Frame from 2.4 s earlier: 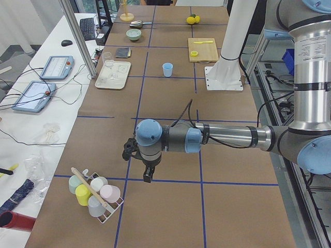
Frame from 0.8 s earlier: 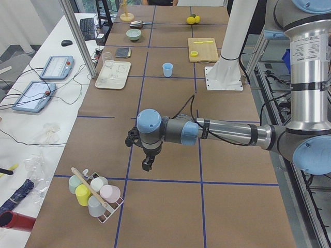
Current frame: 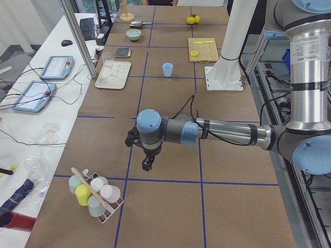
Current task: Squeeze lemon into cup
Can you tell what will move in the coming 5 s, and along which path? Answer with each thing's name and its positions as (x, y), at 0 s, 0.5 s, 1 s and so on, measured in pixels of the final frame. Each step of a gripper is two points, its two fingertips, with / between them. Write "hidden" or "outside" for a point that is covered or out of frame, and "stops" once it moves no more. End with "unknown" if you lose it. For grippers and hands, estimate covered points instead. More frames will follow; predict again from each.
robot's left gripper: (150, 168)/(158, 152) (149, 166)/(157, 150) (145, 164)/(154, 149) stops
robot's right gripper: (172, 8)/(171, 5) (171, 20)/(171, 17) (180, 38)/(180, 35) (185, 49)/(185, 45) (190, 53)/(190, 47) (193, 56)/(193, 49) (193, 57)/(193, 50) (194, 57)/(194, 50) (194, 57)/(194, 52) (194, 55)/(194, 52) (193, 53)/(193, 51)

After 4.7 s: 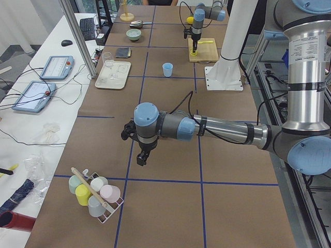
yellow lemon slice: (194, 51) (192, 50) (189, 49) (182, 50) (174, 53) (169, 58) (165, 61) hidden hidden hidden hidden
robot's right gripper: (194, 53)/(194, 51) (193, 52)/(193, 51) (191, 52)/(191, 50) (182, 55)/(182, 54) (170, 58)/(170, 56) (165, 63)/(166, 61) (167, 67)/(168, 65) stops

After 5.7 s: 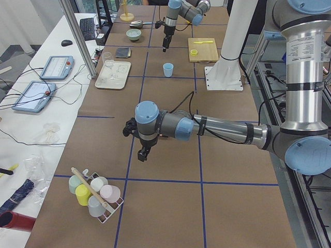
steel muddler with black tip: (152, 134) (152, 134) (152, 134) (152, 134) (152, 134) (152, 134) (148, 117) (147, 98) (151, 80) (155, 62) (158, 51)
robot's left gripper: (145, 156)/(154, 142) (148, 143)/(152, 129) (144, 139)/(147, 127) (144, 139)/(147, 129) (145, 139)/(148, 130) (146, 137)/(147, 132) (144, 129)/(145, 125) (141, 101)/(142, 98) (149, 62)/(151, 59) (150, 44)/(152, 41) (154, 50)/(156, 47)
robot's right gripper: (165, 50)/(167, 47) (165, 36)/(167, 32) (165, 29)/(167, 25) (165, 29)/(167, 24) (165, 29)/(167, 24) (165, 29)/(167, 24) (165, 29)/(167, 24) (165, 28)/(166, 24) stops

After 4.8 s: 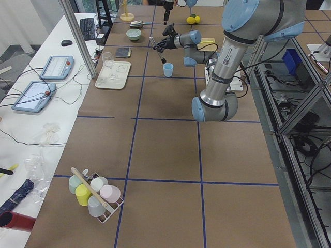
steel muddler with black tip: (158, 50) (159, 52) (161, 53) (162, 55) (163, 58) (163, 59) (164, 56) (163, 52) (156, 56) (150, 60) (143, 85)
robot's left gripper: (153, 48)/(155, 46) (157, 50)/(158, 48) (157, 51)/(159, 49) (158, 53)/(159, 51) (159, 56)/(161, 54) (159, 57)/(161, 55) (159, 58)/(161, 56) (161, 46)/(162, 44) (158, 35)/(161, 33) (146, 57)/(148, 55) (133, 89)/(136, 87)

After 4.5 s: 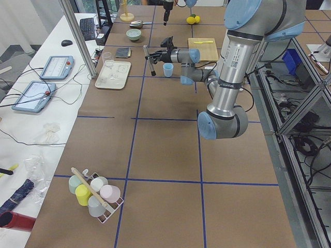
steel muddler with black tip: (149, 60) (143, 86) (140, 108) (148, 122) (153, 131) stops
robot's left gripper: (145, 58)/(147, 56) (133, 91)/(135, 88) (136, 117)/(138, 114) (146, 132)/(147, 129) (149, 137)/(149, 134) (148, 136)/(149, 132) (148, 136)/(149, 132) (149, 137)/(149, 133) (149, 137)/(149, 134) (148, 138)/(150, 128) (142, 126)/(145, 115)

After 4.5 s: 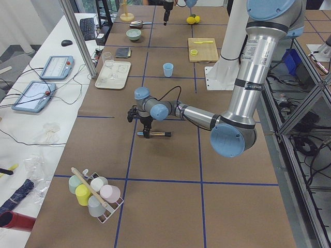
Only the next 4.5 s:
robot's left gripper: (148, 138)/(150, 127) (141, 126)/(144, 114) (125, 135)/(133, 122) (127, 173)/(136, 155) (138, 182)/(146, 162) (143, 182)/(148, 162) (146, 184)/(151, 164) (142, 187)/(149, 167) (144, 191)/(150, 171) (142, 192)/(149, 172)
robot's right gripper: (165, 26)/(167, 22) (165, 25)/(167, 21) (161, 18)/(163, 14) (162, 9)/(162, 6) (164, 7)/(164, 3) (165, 5)/(164, 1) (166, 4)/(165, 1) stops

